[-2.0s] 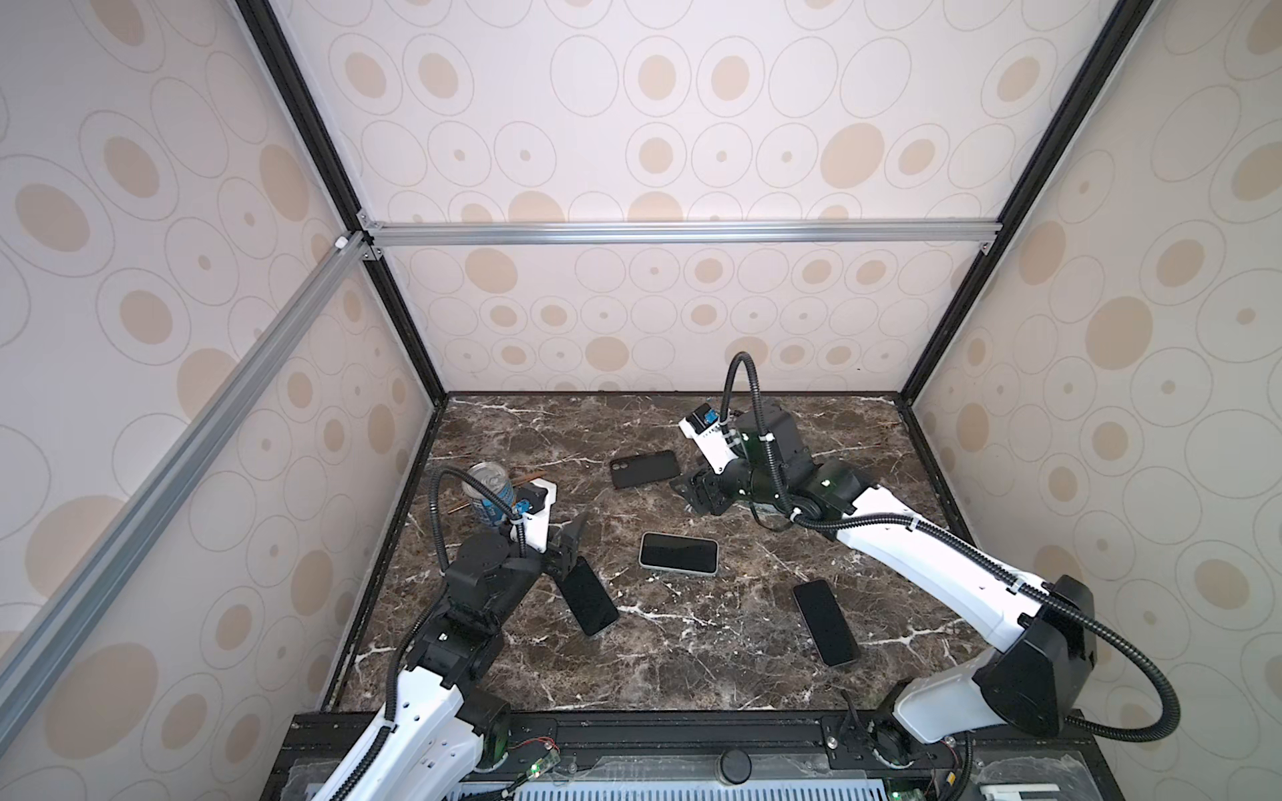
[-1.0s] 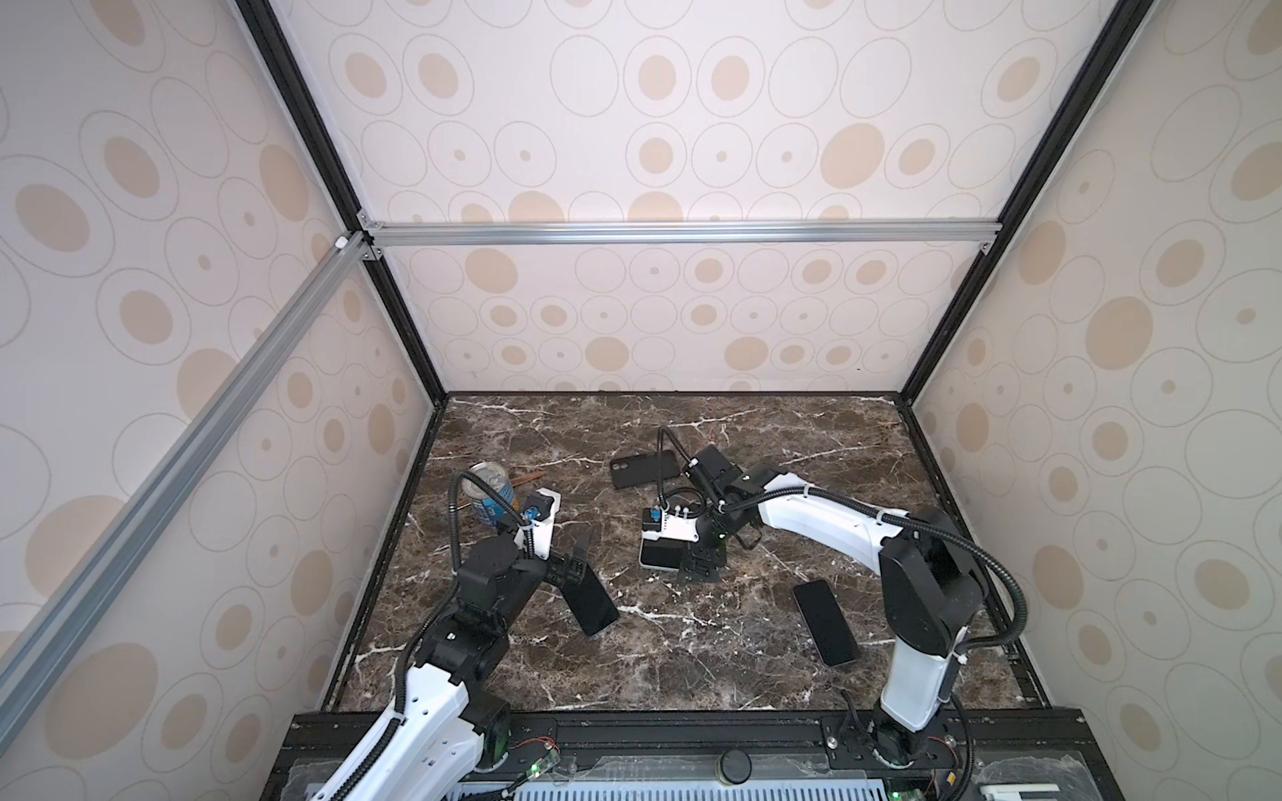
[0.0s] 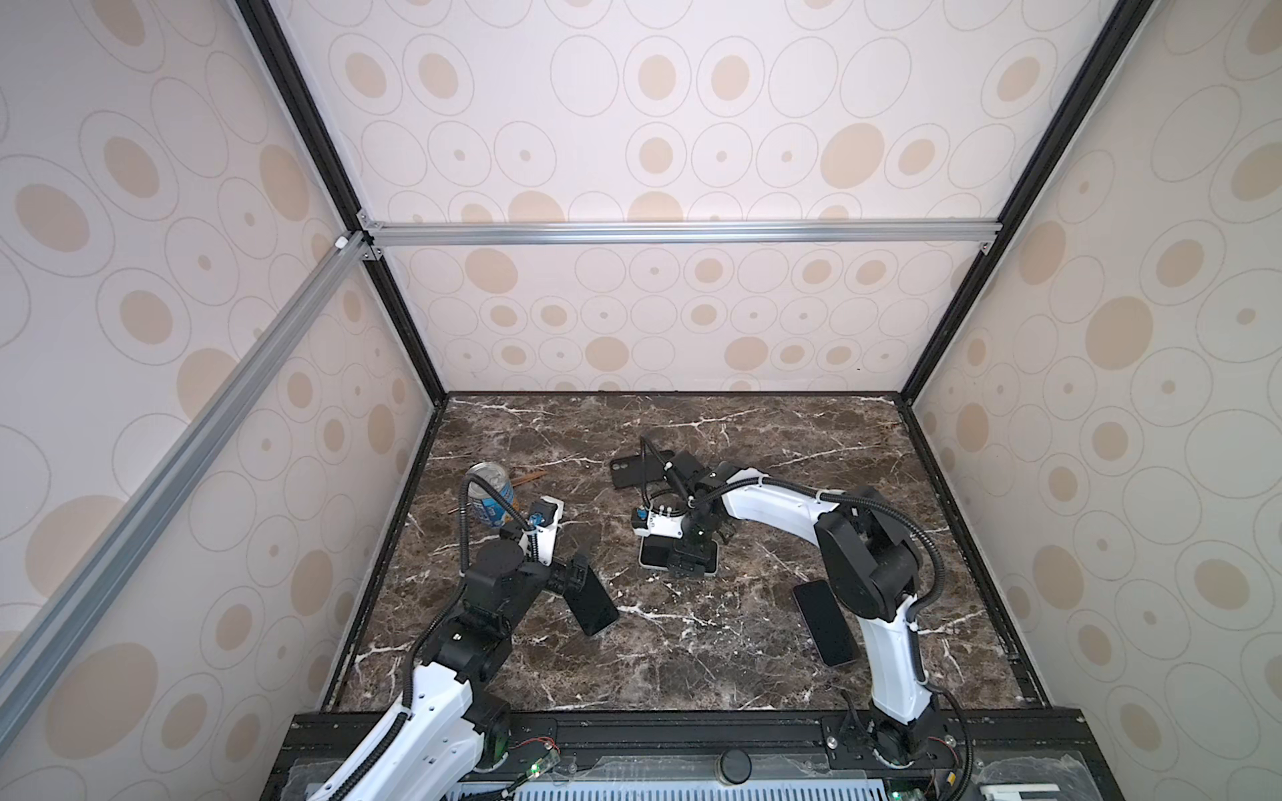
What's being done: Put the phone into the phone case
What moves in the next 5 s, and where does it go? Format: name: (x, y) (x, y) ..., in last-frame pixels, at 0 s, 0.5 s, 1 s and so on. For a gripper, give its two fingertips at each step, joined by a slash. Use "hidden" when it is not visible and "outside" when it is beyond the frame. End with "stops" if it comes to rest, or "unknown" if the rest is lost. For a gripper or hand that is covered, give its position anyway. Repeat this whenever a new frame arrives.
phone in white case: (679, 555) (679, 556) (680, 570) (684, 576) (699, 559) (752, 515) (815, 479) (834, 464) stops
robot's right gripper: (674, 577)/(679, 535) (676, 577)/(681, 538) (679, 599)/(683, 558) (681, 595)/(690, 561) (691, 575)/(710, 549) (725, 518)/(754, 504) (820, 468)/(853, 469) (825, 462)/(855, 464) (822, 462)/(861, 464) (822, 417)/(865, 418) (798, 450)/(842, 449)

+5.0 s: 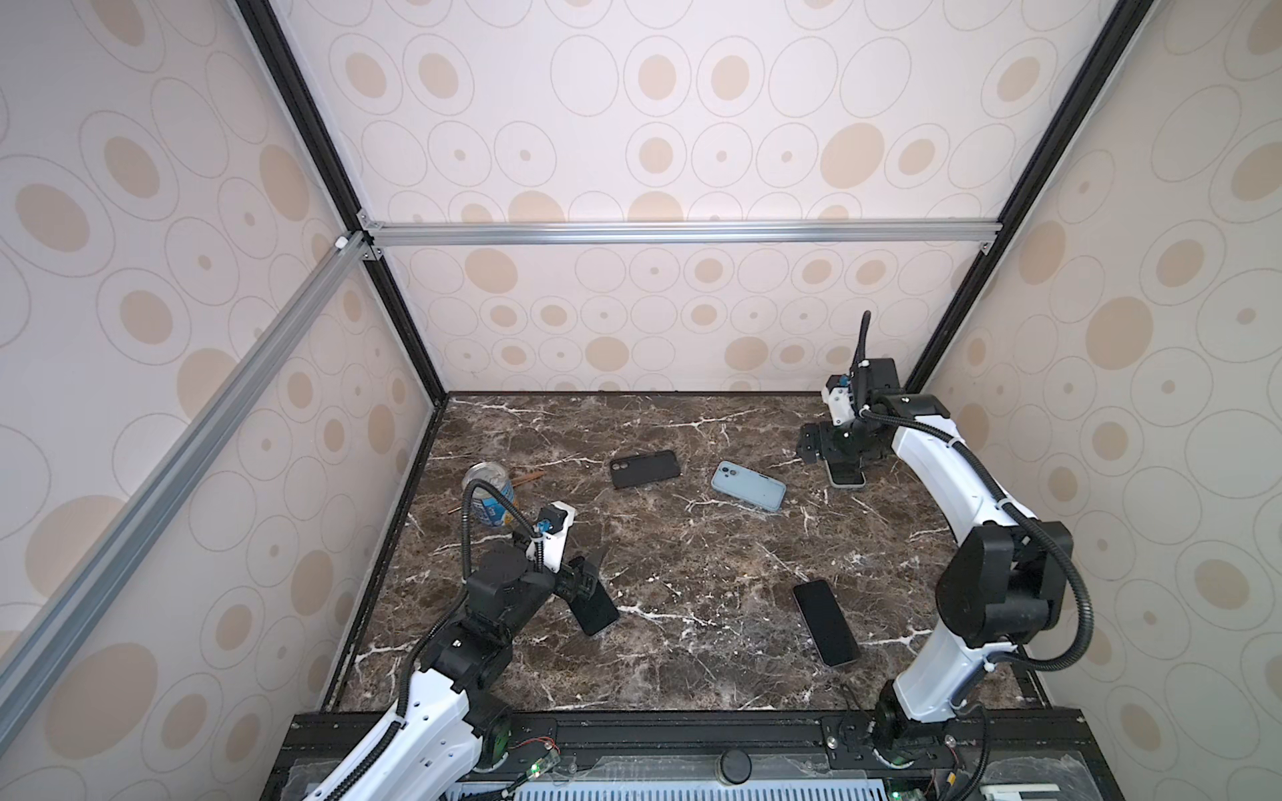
robot's left gripper: (559, 518)/(606, 542) (577, 509)/(614, 526) (636, 469)/(669, 487) (679, 491)/(707, 517) (680, 501)/(707, 528) stops
robot's right gripper: (798, 450)/(842, 449) (767, 509)/(801, 504) (813, 585)/(865, 601) (818, 605)/(867, 632) (813, 600)/(864, 623) (807, 607)/(858, 627) (803, 612)/(854, 631) (799, 617)/(850, 635) (802, 617)/(853, 634) (797, 621)/(844, 638) (794, 624)/(837, 640)

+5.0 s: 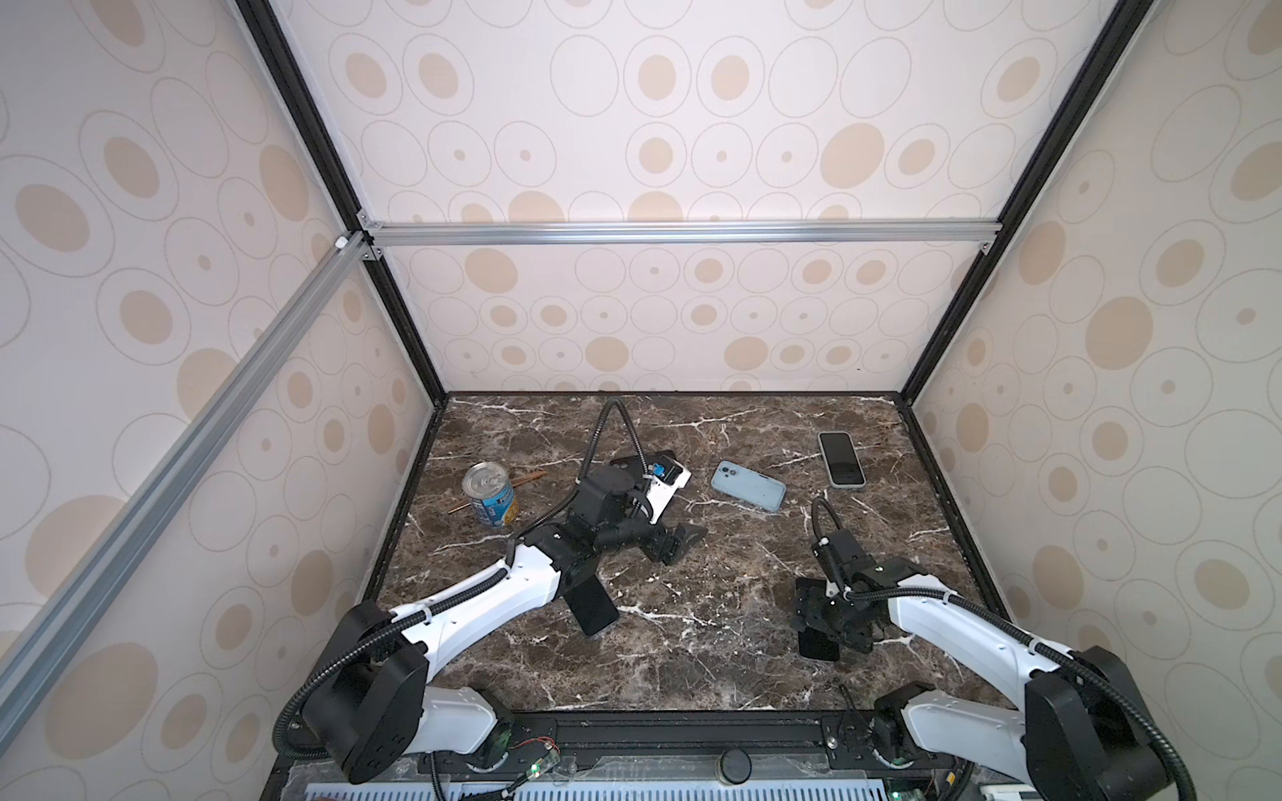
black phone with pink edge: (815, 619) (813, 617) (801, 613) (787, 608) (776, 602) (770, 595) (756, 577) (729, 568) (723, 559) (702, 520) (673, 487)
robot's left gripper: (679, 501)/(706, 529) (679, 501)/(706, 529) (679, 502)/(706, 529) (678, 501)/(705, 529) (678, 501)/(705, 528) (675, 506)/(703, 531) (691, 520)/(718, 536) (705, 535)/(722, 543) (722, 543)/(723, 544) (694, 511)/(696, 512) (643, 473)/(643, 475)
robot's right gripper: (794, 624)/(837, 640) (793, 629)/(833, 638) (782, 626)/(819, 632) (770, 623)/(805, 626) (760, 617)/(794, 619) (756, 614)/(790, 614) (745, 595)/(778, 592) (716, 593)/(746, 579) (715, 590)/(746, 575) (712, 555)/(755, 536) (704, 514)/(725, 488)

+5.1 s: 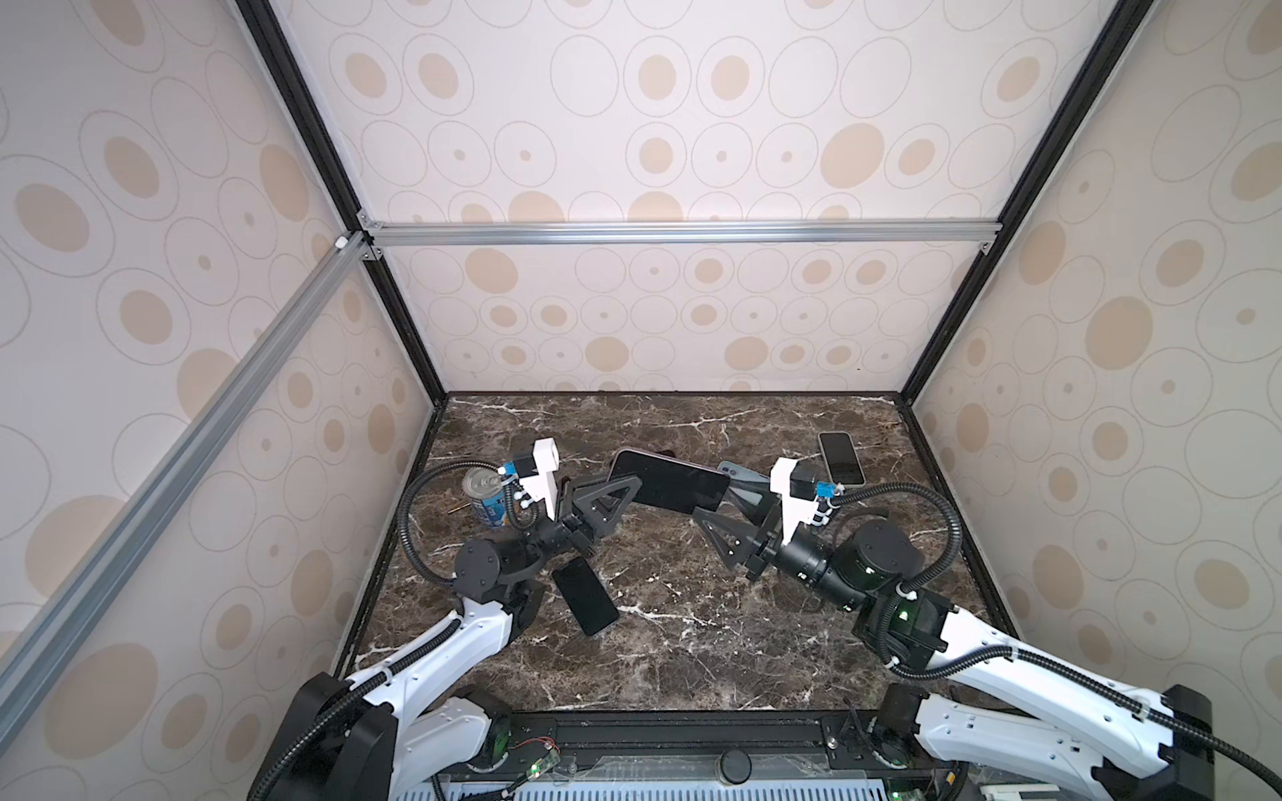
black phone with pink edge: (669, 483) (659, 489) (653, 496) (679, 487) (661, 480) (640, 473) (681, 454) (721, 468) (744, 480) (751, 481) (758, 482)
black phone case: (645, 469) (645, 469) (645, 469) (645, 469) hidden hidden (645, 469) (645, 469) (645, 469) (654, 500) (664, 533)
robot's left gripper: (637, 473)/(637, 475) (625, 477)/(624, 479) (624, 474)/(622, 490) (606, 452)/(609, 488) (592, 420)/(612, 432) (567, 435)/(595, 433) (603, 436)/(628, 434) (635, 464)/(651, 465) (654, 470)/(668, 472) (665, 481)/(677, 485) (680, 522)/(680, 522)
robot's right gripper: (697, 511)/(716, 484) (682, 508)/(686, 496) (680, 513)/(681, 509) (705, 503)/(705, 500) (695, 477)/(695, 473) (668, 483)/(668, 480) (711, 460)/(712, 457) (741, 484)/(743, 481) (765, 493)/(767, 490) (771, 494)/(773, 491) (783, 498)/(785, 495)

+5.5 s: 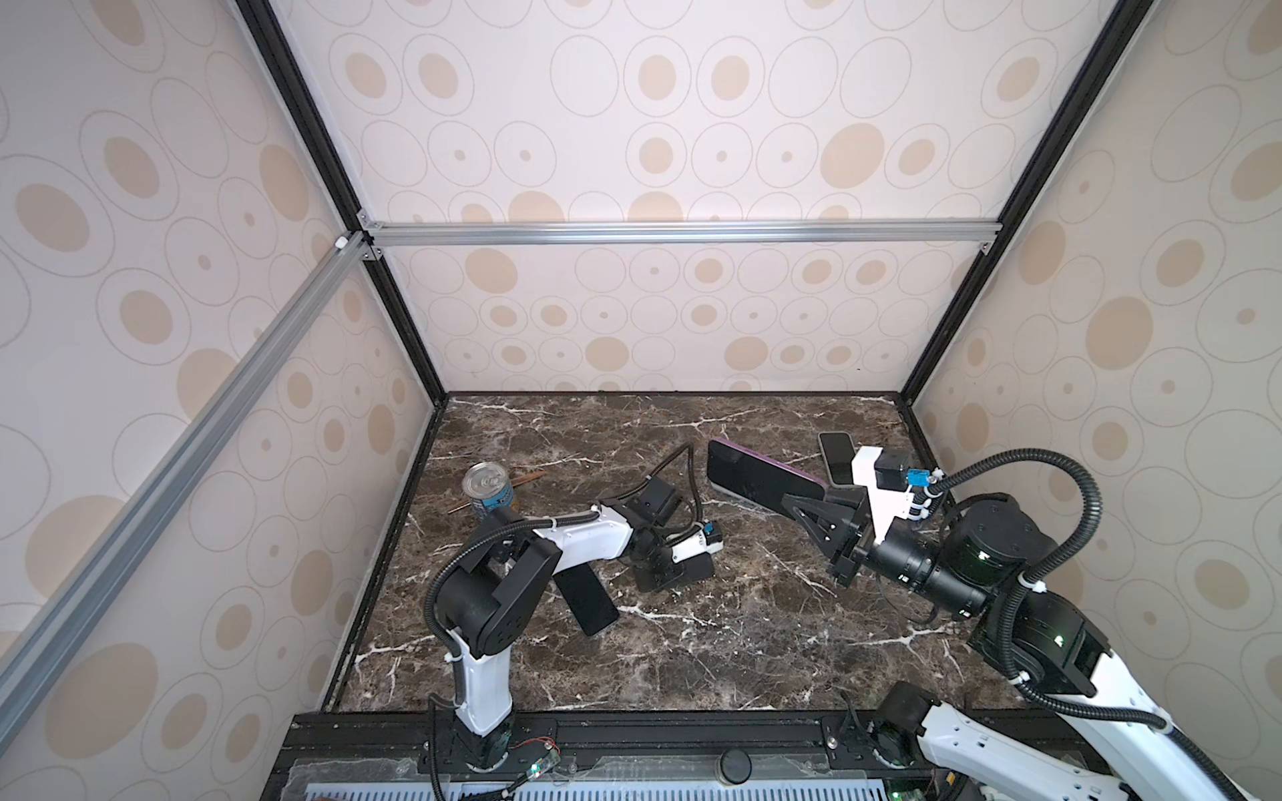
black phone with pink edge: (765, 483) (761, 481) (747, 491) (701, 539) (688, 556) stops
robot's left gripper: (689, 575)/(690, 578) (673, 527)/(689, 547) (621, 531)/(648, 536) (616, 561)/(640, 560) (627, 572)/(649, 570) (635, 570)/(655, 567) (643, 573)/(662, 568) (646, 571)/(663, 565) (649, 564)/(665, 556) (642, 557)/(658, 550) (636, 559)/(651, 555)
robot's right gripper: (785, 495)/(787, 492) (793, 479)/(795, 478) (750, 497)/(753, 496) (703, 538)/(705, 538) (696, 555)/(698, 556) (701, 560)/(703, 561) (699, 564)/(700, 565) stops

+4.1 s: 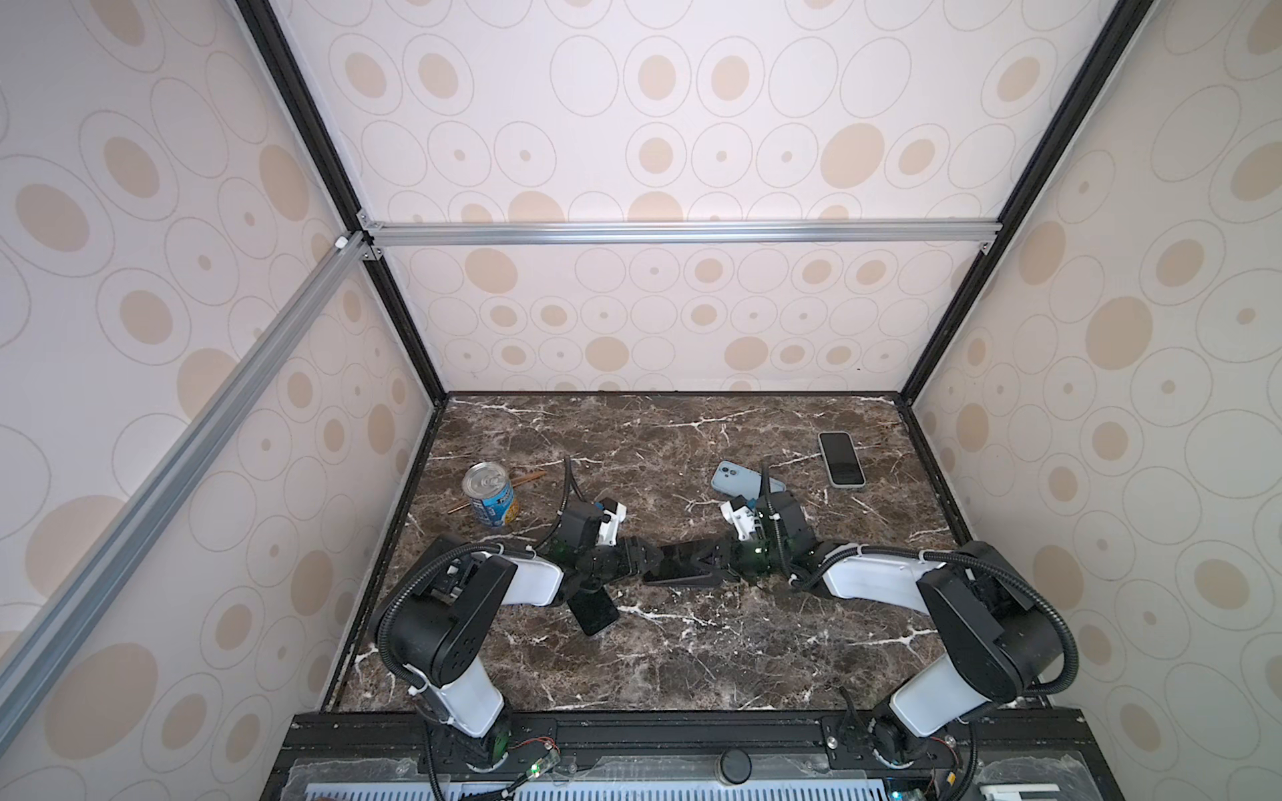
robot's right gripper: (694, 564)/(695, 565) (690, 563)/(691, 564) (693, 561)/(703, 565) (707, 567)/(721, 570) (717, 571)/(723, 572) (715, 580)/(716, 580) (722, 595)/(724, 596) (727, 564)/(735, 565) (717, 576)/(721, 577) (717, 582)/(718, 582) (715, 587)/(716, 587)

